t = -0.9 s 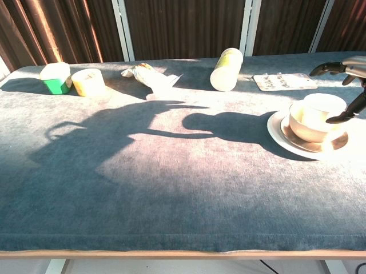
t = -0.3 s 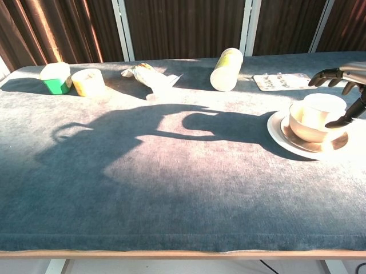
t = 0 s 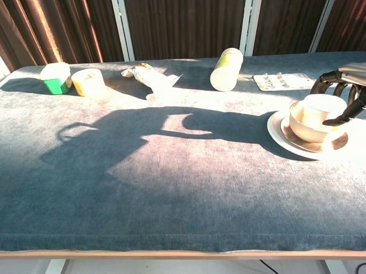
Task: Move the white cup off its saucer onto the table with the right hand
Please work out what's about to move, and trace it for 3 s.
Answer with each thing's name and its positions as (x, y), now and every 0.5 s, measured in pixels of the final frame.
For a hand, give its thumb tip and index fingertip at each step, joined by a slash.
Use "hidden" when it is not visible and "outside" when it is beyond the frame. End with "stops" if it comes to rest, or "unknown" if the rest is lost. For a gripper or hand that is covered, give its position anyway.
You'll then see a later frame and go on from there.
white paper cup with blue stripe: (322, 114) (323, 114) (309, 99) (230, 129) (186, 144) (185, 138) (185, 138)
five-fingered robot hand: (323, 123)/(311, 96) (321, 115)/(320, 97) (303, 99)/(305, 79) (224, 130)/(226, 111) (187, 150)/(178, 118) (203, 147)/(185, 83) outside

